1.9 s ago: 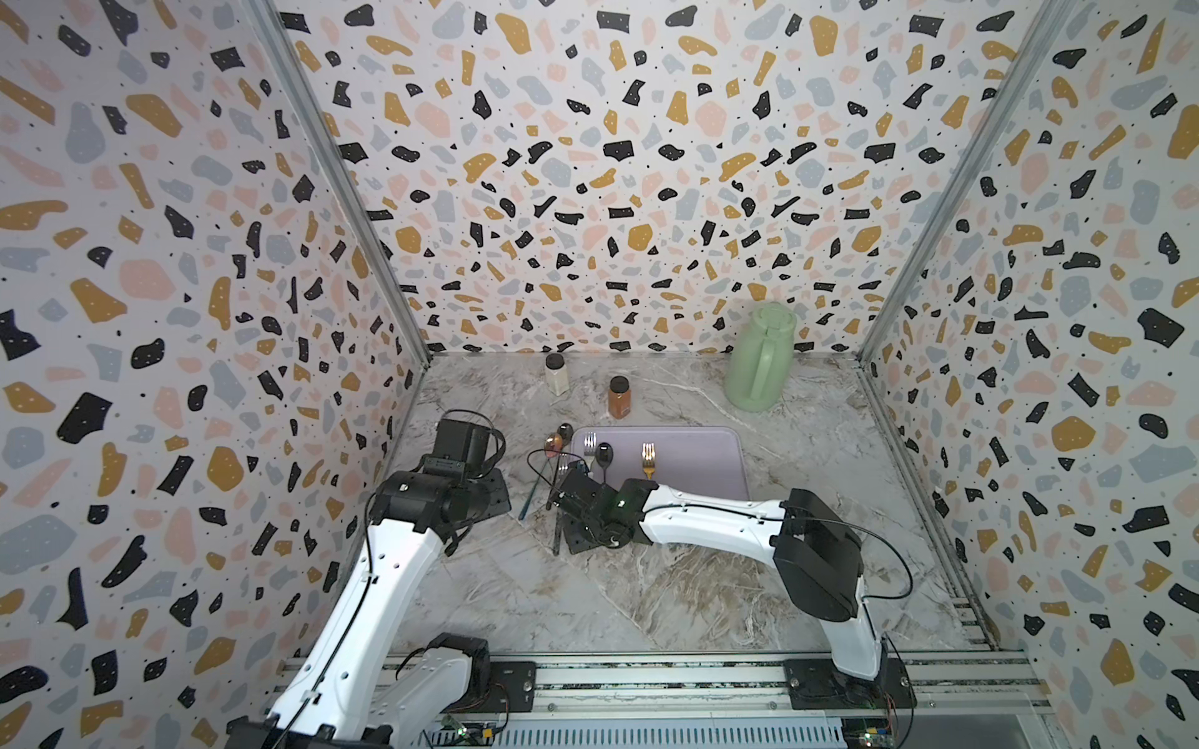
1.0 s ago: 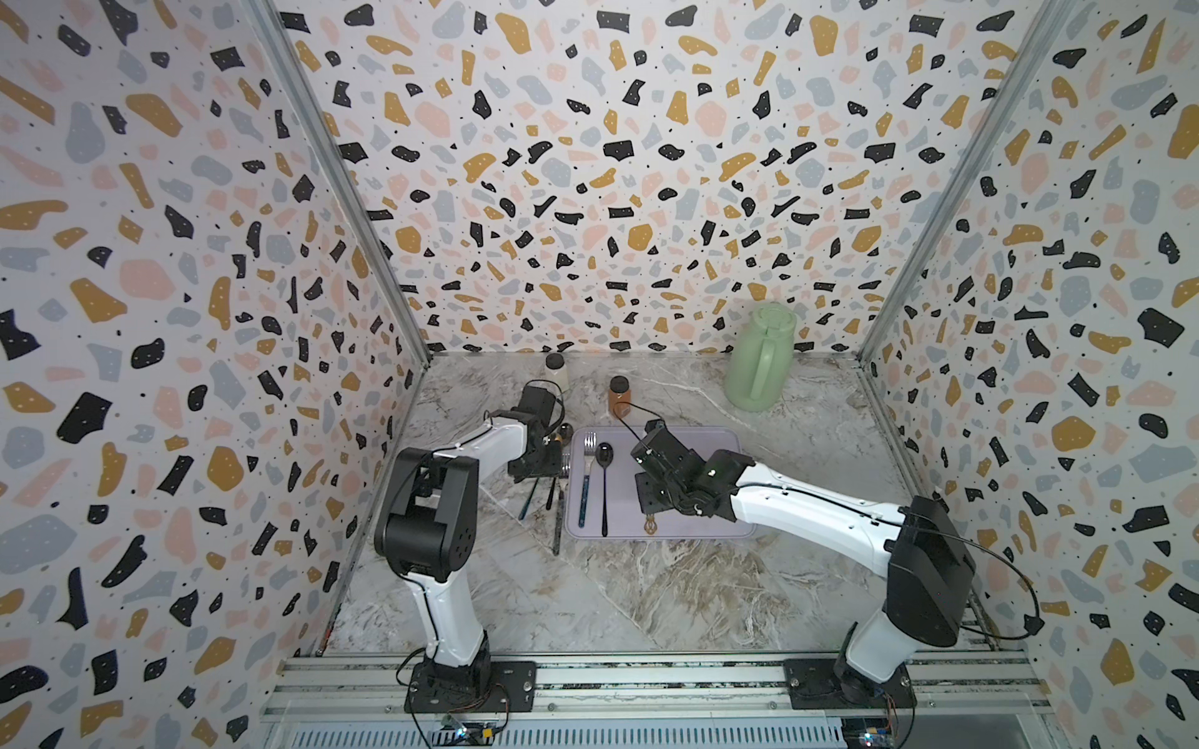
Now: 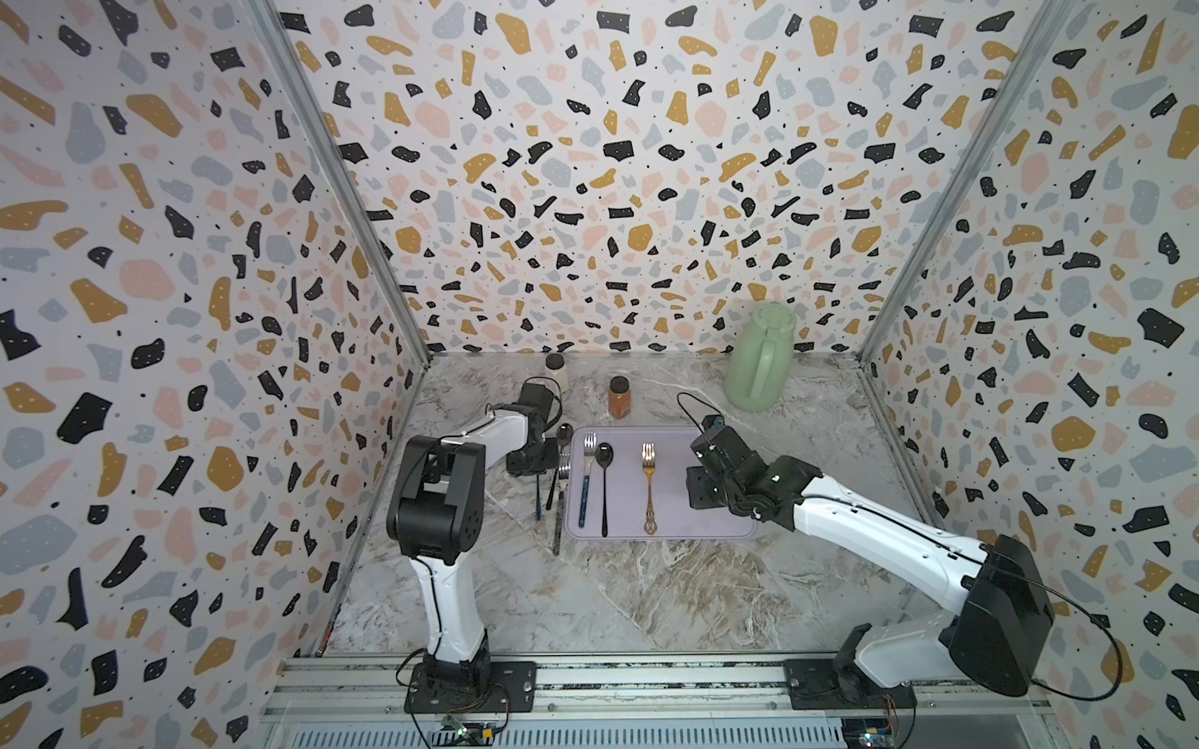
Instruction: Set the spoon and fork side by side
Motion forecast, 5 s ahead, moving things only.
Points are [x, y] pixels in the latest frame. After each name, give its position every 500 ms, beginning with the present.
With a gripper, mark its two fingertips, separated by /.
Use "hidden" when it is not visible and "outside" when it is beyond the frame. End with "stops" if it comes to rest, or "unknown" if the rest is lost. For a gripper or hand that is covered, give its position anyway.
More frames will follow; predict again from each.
copper spoon with blue handle: [538, 477] [596, 479] [654, 481] [665, 483] stops
silver fork with grey handle: [560, 509] [560, 509] [560, 509] hidden hidden [560, 509] [560, 509] [560, 509] [559, 512] [584, 497] [651, 468]
left gripper: [534, 470]/[541, 470] [591, 472]/[599, 472] [648, 474]/[658, 474] [659, 478]/[669, 478] [659, 479]/[674, 479] [588, 498]/[607, 503] [557, 519]/[577, 525] [550, 539]/[565, 541] [551, 540]/[562, 542] [577, 524]/[586, 526] [644, 496]/[653, 498]
right gripper: [697, 507]/[699, 487] [733, 507]/[736, 487] [768, 506]/[774, 487] [771, 509]/[777, 490] [770, 509]/[776, 491] [735, 512]/[739, 492] [716, 514]/[720, 493] [708, 515]/[712, 494] [716, 515]/[720, 494] [742, 510]/[746, 491] [780, 506]/[786, 488]

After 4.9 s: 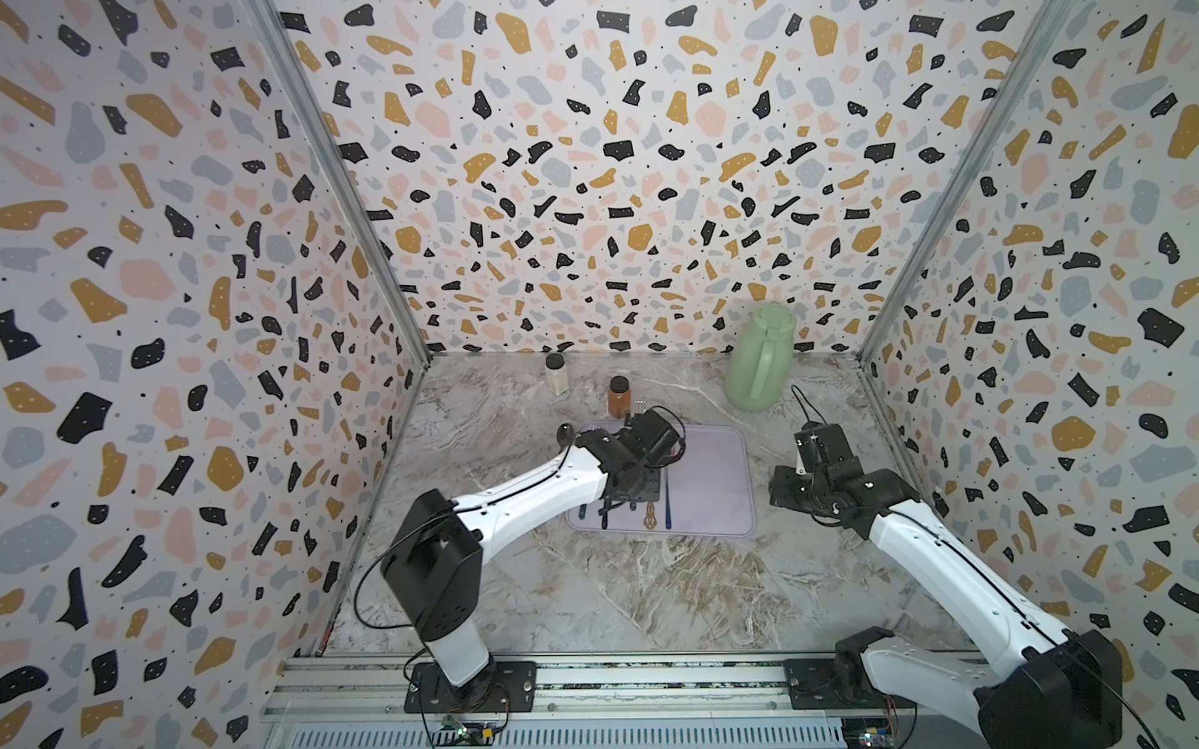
silver fork with grey handle: [637, 466] [688, 473] stops
dark metal spoon: [558, 466] [558, 466] [558, 466] [558, 466] hidden [558, 466] [558, 466] [558, 466] [556, 470] [557, 489] [546, 508]
left gripper: [629, 494]/[639, 496] [684, 501]/[693, 501] [690, 507]/[701, 507] [682, 506]/[704, 506] [540, 507]/[563, 513] [469, 544]/[492, 550] [442, 563]/[467, 569] stops
right gripper: [777, 506]/[783, 487] [787, 509]/[795, 490] [785, 511]/[793, 492] [778, 511]/[785, 492] [683, 488]/[687, 470] [585, 487]/[599, 475] [542, 493]/[561, 486] [538, 501]/[556, 498] [543, 501]/[553, 499] [557, 519]/[566, 515] [550, 534]/[559, 531]

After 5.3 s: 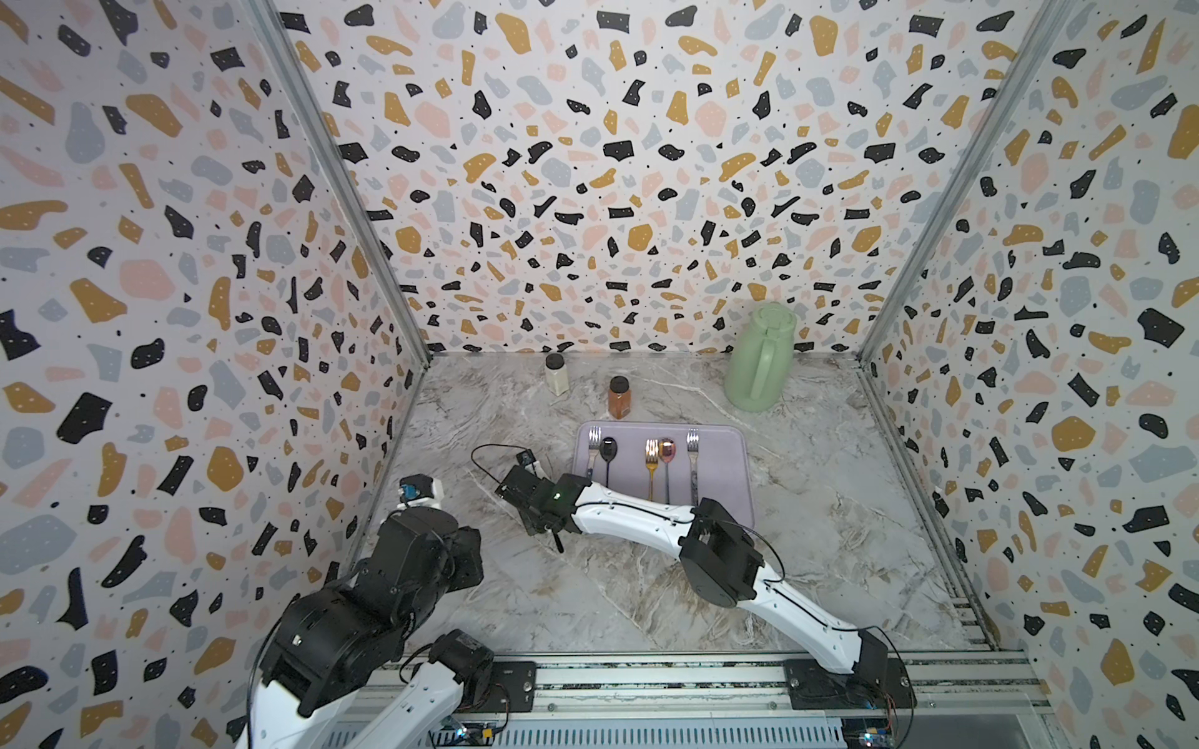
dark metal spoon: [545, 509] [547, 509] [633, 458] [692, 469] [721, 481] stops
left gripper: [442, 571]/[467, 577] [438, 573]/[463, 579] [438, 573]/[463, 579] [448, 567]/[473, 573] [458, 561]/[482, 567] [467, 551]/[492, 556] [484, 527]/[510, 532] [496, 490]/[524, 493] [480, 484]/[510, 484] [485, 485]/[514, 485] [487, 492]/[515, 492]
right gripper: [547, 528]/[556, 524] [549, 526]/[558, 522] [631, 473]/[641, 471] [689, 482]/[698, 481] [716, 492]/[726, 492] [715, 484]/[729, 483] [738, 470]/[757, 468] [779, 472]/[802, 471] [801, 482]/[828, 482] stops

